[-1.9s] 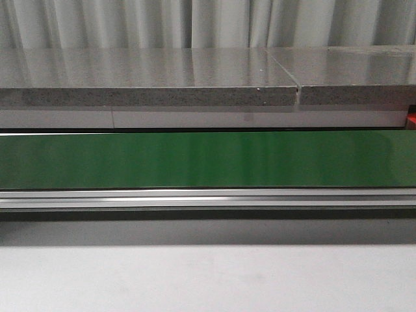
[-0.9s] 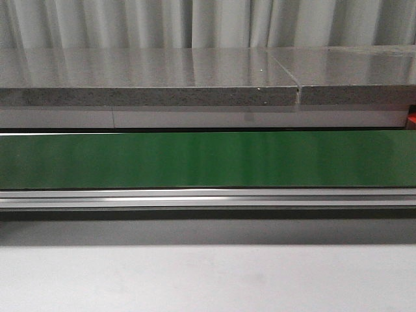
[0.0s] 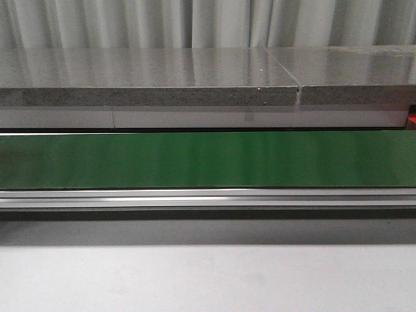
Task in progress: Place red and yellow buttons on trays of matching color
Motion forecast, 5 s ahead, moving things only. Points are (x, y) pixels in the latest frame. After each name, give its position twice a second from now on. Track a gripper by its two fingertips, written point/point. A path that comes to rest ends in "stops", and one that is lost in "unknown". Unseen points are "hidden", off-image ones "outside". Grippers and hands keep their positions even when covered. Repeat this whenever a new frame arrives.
yellow mushroom push button: hidden hidden (0, 129) (5, 128) (18, 128) (31, 128) (49, 128) (66, 127) (84, 127) (103, 127) (120, 127)

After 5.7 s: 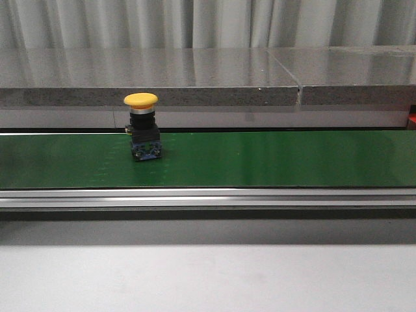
yellow mushroom push button: (144, 127) (161, 127) (179, 127) (195, 127) (213, 126) (230, 126) (248, 126) (267, 126) (284, 126) (329, 105) (393, 71)
red mushroom push button: hidden hidden hidden hidden hidden (8, 136) (24, 135) (43, 135) (62, 135) (80, 135) (100, 135)
robot's right gripper: outside outside outside outside outside outside outside (304, 33)/(350, 32) (267, 100)/(306, 97) (281, 110)/(303, 106) (366, 53)/(393, 53)

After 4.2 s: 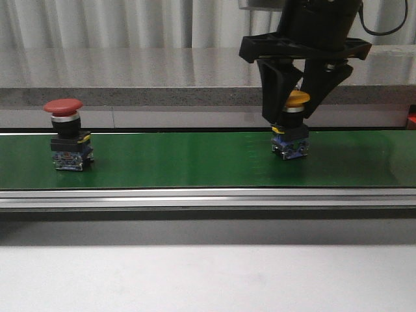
yellow mushroom push button: (291, 125) (355, 92) (406, 64) hidden hidden hidden hidden hidden hidden hidden hidden
red mushroom push button: (69, 135) (88, 135) (107, 135) (126, 134) (145, 134) (165, 134) (185, 134) (206, 134) (229, 133) (250, 133) (267, 124)
robot's right gripper: (275, 114)/(302, 110) (295, 84)/(318, 82) outside outside outside outside outside outside (348, 54)/(399, 57) (275, 85)/(309, 83) (254, 114)/(286, 108)

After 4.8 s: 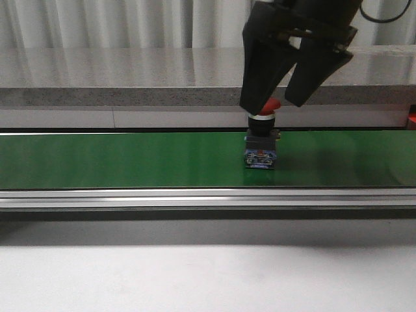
red mushroom push button: (262, 133) (276, 110) (284, 97) hidden hidden hidden hidden hidden hidden hidden hidden
robot's right gripper: (259, 103)/(292, 98) (264, 120)/(281, 116) (313, 52)/(333, 51) outside outside outside outside outside outside outside outside

